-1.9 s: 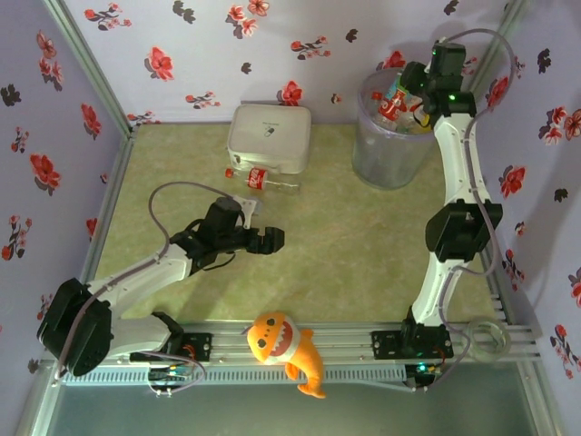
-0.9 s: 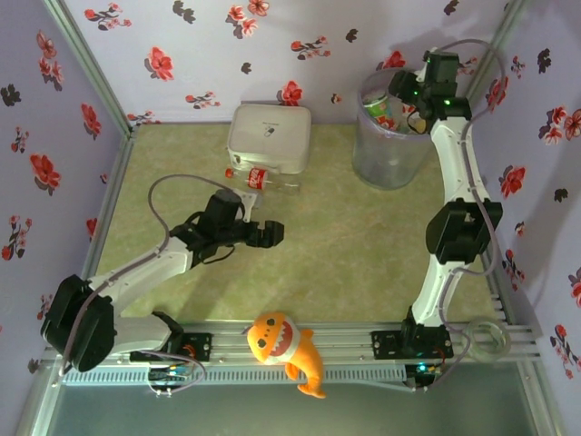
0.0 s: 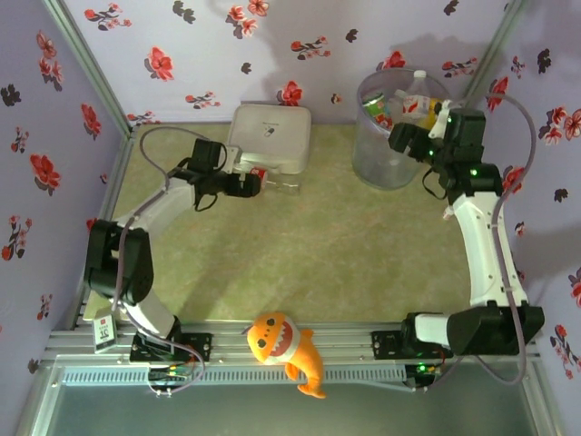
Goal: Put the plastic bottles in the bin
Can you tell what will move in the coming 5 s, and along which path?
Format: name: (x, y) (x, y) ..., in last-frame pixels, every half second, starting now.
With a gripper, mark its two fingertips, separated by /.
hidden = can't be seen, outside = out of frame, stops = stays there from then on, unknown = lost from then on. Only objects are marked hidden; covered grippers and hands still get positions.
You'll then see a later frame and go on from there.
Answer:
clear cola bottle with red label: (263, 180) (265, 181) (256, 195) (245, 206) (243, 207) (247, 205) (265, 199) (296, 191) (309, 189) (323, 161) (337, 134)
robot's left gripper: (230, 177)/(258, 179) (228, 165)/(254, 165) (235, 165)/(259, 168) (233, 194)/(258, 196) (229, 211)/(258, 215) (231, 227)/(249, 228) (243, 217)/(260, 219) (286, 220)/(299, 225) (291, 222)/(304, 228) (289, 222)/(306, 230) (275, 218)/(298, 227)
robot's right gripper: (384, 143)/(411, 151) (382, 183)/(408, 191) (381, 189)/(406, 198) (380, 190)/(405, 199) (380, 191)/(405, 200) (379, 192)/(403, 201) (365, 191)/(387, 201) (307, 193)/(325, 201) (296, 196)/(311, 204) (296, 197)/(306, 203) (309, 147)/(326, 145)

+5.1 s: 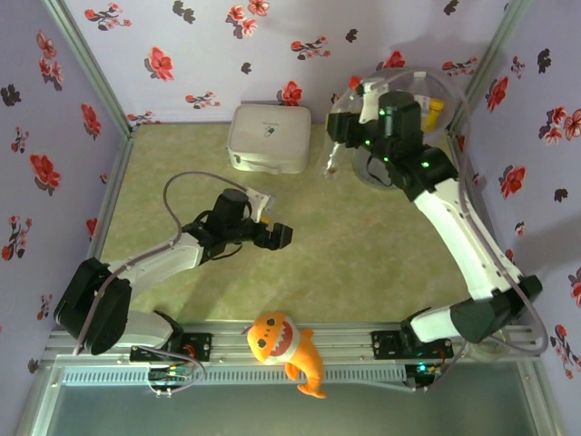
clear cola bottle with red label: (340, 128) (421, 85) (407, 83) (403, 87) (402, 92) (401, 93) (399, 95) (398, 97) stops
robot's left gripper: (270, 219)/(294, 228) (268, 220)/(292, 228) (263, 219)/(287, 226) (260, 221)/(285, 228) (259, 222)/(284, 228) (260, 225)/(285, 231) (259, 224)/(285, 231) (258, 224)/(284, 230) (245, 216)/(271, 219) (213, 201)/(243, 201) (154, 221)/(187, 212)
robot's right gripper: (321, 132)/(340, 128) (393, 78)/(419, 71) (384, 71)/(405, 63) (378, 90)/(398, 83) (377, 101)/(398, 96) (378, 97)/(407, 94) (381, 100)/(398, 99) (379, 107)/(395, 106) (384, 102)/(409, 100) (381, 139)/(417, 136) (358, 214)/(389, 210)

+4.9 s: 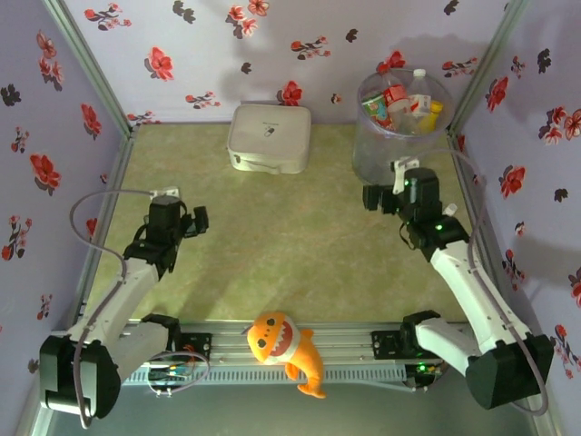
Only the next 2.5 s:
robot's left gripper: (163, 213)/(197, 206) (144, 219)/(177, 210) (150, 207)/(181, 199) (154, 200)/(186, 194) stops
robot's right gripper: (360, 200)/(392, 195) (362, 224)/(393, 221) (367, 217)/(397, 215) (378, 211)/(408, 211) stops

